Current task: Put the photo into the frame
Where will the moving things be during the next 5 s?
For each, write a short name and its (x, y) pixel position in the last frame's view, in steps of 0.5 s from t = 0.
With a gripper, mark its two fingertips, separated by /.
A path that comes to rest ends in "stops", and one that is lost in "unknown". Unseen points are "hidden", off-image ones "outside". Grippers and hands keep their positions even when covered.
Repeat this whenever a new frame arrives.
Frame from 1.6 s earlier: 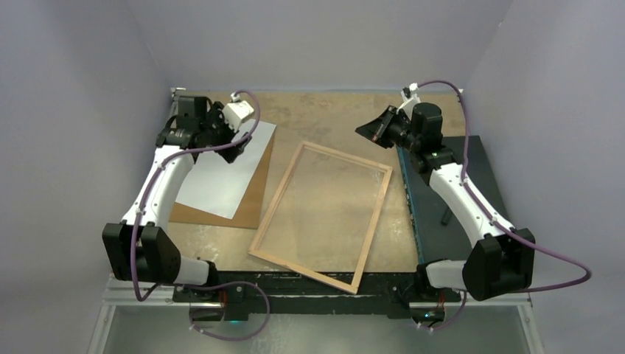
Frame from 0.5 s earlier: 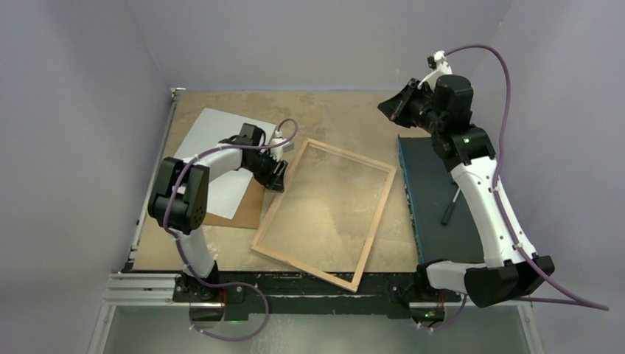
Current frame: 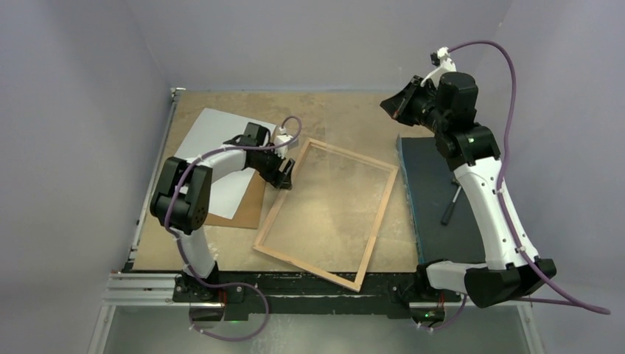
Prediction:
wooden picture frame: (330, 211) (326, 205) (321, 198) stops
clear plastic sheet: (332, 189) (325, 184) (317, 179) (311, 177) (308, 181) (312, 188) (315, 190) stops
robot's left gripper: (280, 178)/(291, 187) (286, 174)/(288, 175) (275, 167)/(277, 167) (266, 170)/(278, 169) (221, 134)/(235, 130) (226, 163)/(237, 161) (257, 174)/(263, 176) (265, 183)/(268, 184) stops
robot's right gripper: (384, 102)/(384, 102) (381, 99)/(381, 99) (367, 90)/(367, 90) (341, 90)/(341, 90) (318, 107)/(318, 107) (335, 138)/(335, 138) (347, 142)/(347, 142) (349, 143)/(349, 143) (353, 150)/(353, 150) (358, 153)/(358, 153) (358, 155)/(358, 155)

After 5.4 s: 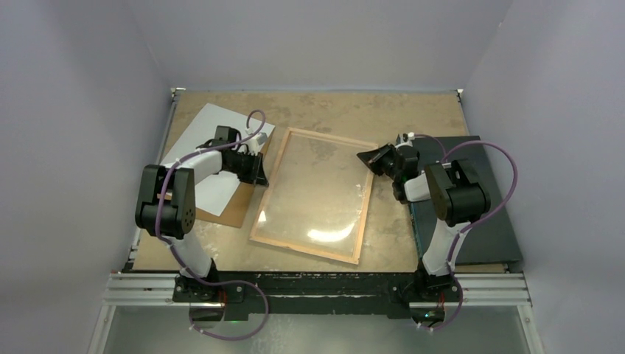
robot's right gripper: (359, 153)/(359, 153) (358, 149)/(358, 149) (353, 147)/(354, 148) (344, 160)/(348, 165) (344, 167)/(350, 173) (351, 174)/(353, 175) (344, 167)/(344, 167) (344, 158)/(344, 158) (344, 160)/(344, 160) (345, 169)/(345, 169) (345, 175)/(345, 175)

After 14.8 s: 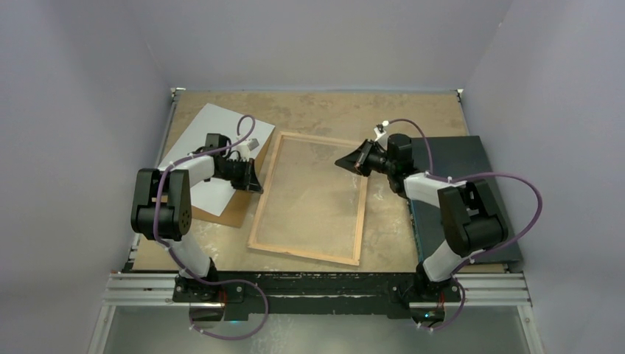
clear plastic sheet: (311, 195) (310, 195) (310, 196) (310, 195) (307, 189) (302, 185) (299, 184) (296, 180) (299, 185) (308, 193) (313, 200)
robot's right gripper: (335, 163)/(335, 163) (329, 158)/(330, 159) (326, 164)/(332, 170) (332, 163)/(334, 165) (325, 156)/(325, 156) (308, 145)/(308, 145) (312, 147)/(312, 147) (310, 139)/(310, 139) (312, 145)/(312, 145) (330, 149)/(330, 149) (336, 176)/(336, 176)

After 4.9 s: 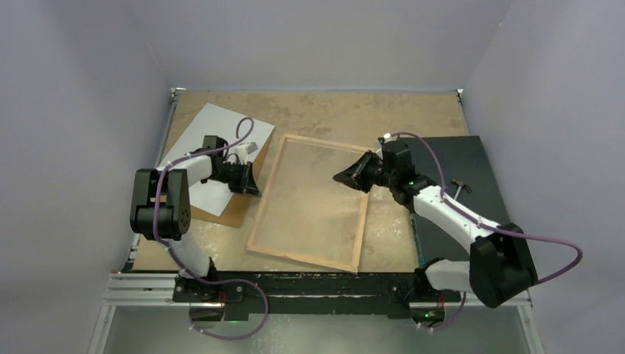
robot's right gripper: (335, 177)/(335, 177) (347, 176)/(347, 176) (348, 184)/(348, 184) (352, 183)/(352, 183) (350, 185)/(350, 185) (349, 184)/(349, 184) (342, 174)/(342, 174) (331, 165)/(331, 165) (338, 169)/(338, 170) (338, 178)/(343, 182) (336, 174)/(356, 185)

